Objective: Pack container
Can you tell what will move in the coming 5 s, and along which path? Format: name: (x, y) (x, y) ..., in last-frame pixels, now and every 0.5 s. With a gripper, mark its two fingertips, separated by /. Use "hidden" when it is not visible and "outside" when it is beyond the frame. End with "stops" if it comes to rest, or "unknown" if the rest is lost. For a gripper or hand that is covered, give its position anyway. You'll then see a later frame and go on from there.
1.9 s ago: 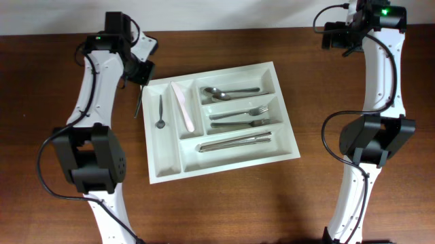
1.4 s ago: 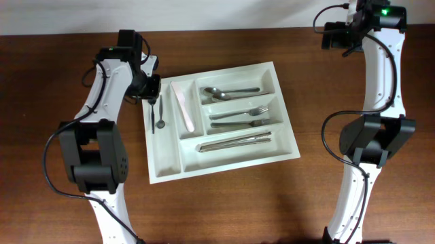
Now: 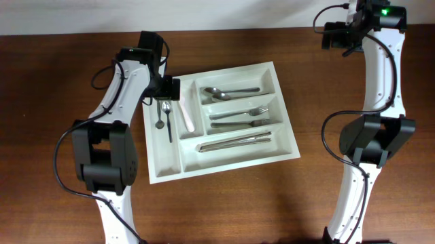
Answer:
small metal teaspoon: (168, 118) (168, 118) (168, 118) (168, 118) (168, 118) (168, 118) (163, 117) (158, 115) stops
white cutlery tray: (217, 122) (217, 122) (217, 122) (217, 122) (217, 122) (216, 121) (211, 120) (207, 119) stops
robot's left gripper: (145, 97)/(174, 97) (139, 92)/(168, 91) (123, 92)/(153, 89) (124, 98)/(153, 96) (122, 92)/(151, 89) (125, 99)/(153, 97) (120, 99)/(149, 95) (113, 99)/(142, 95) (111, 93)/(140, 89) (120, 88)/(149, 86) (116, 77)/(147, 76)

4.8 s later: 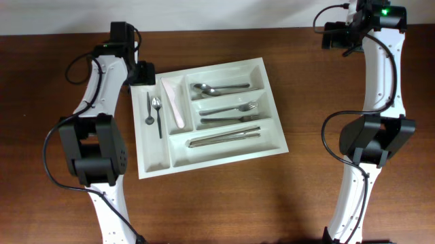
robot's left gripper: (118, 82)/(149, 80) (110, 69)/(142, 67) (106, 74)/(140, 73) (106, 87)/(140, 86) (76, 62)/(119, 55) (56, 44)/(103, 32) (86, 134)/(125, 124) (103, 159)/(140, 154) stops

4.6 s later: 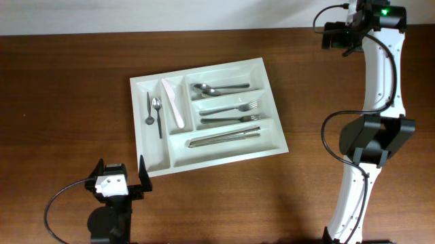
robot's right gripper: (325, 42)/(358, 45) (325, 42)/(358, 45) (321, 32)/(355, 34) (362, 24)/(413, 29) (340, 118)/(385, 121) (309, 153)/(347, 150) (301, 161)/(336, 157) (296, 165)/(330, 161) stops

